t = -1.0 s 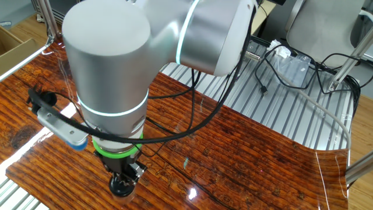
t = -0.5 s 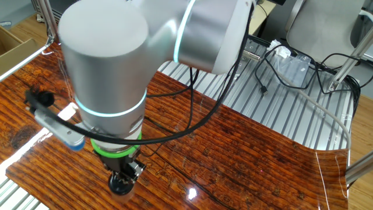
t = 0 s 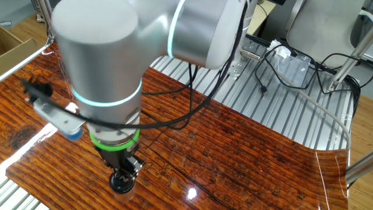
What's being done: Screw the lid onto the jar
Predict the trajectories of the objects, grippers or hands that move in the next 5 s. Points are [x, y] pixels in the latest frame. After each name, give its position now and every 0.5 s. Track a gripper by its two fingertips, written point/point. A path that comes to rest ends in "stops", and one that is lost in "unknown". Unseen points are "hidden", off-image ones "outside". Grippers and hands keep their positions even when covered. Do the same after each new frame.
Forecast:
black robot gripper: [127, 180]/[118, 174] [127, 180]/[118, 173] [127, 179]/[120, 172] [124, 181]/[120, 173] [121, 180]/[119, 172] [120, 179]/[120, 171] stops

